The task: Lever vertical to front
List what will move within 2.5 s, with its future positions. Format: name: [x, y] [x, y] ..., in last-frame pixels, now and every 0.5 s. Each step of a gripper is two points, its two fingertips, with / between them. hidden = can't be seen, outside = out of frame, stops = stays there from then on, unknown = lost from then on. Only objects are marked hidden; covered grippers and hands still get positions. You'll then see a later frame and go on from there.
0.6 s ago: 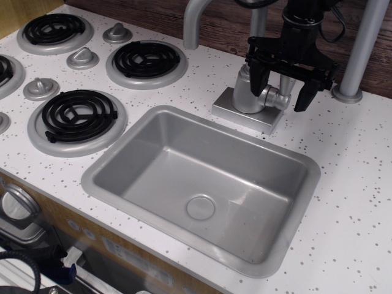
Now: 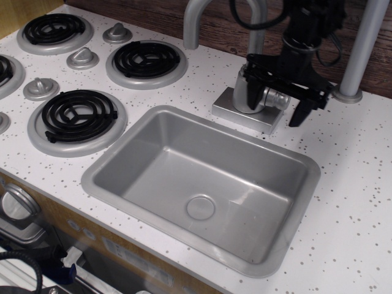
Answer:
silver faucet lever: [285, 86] [285, 86] [285, 86] [283, 87] [277, 100] [271, 115]
black robot gripper: [252, 109]/[293, 126] [260, 88]/[300, 106] [266, 75]/[305, 92] [272, 85]/[294, 93] [262, 108]/[285, 115] [257, 129]/[279, 135]

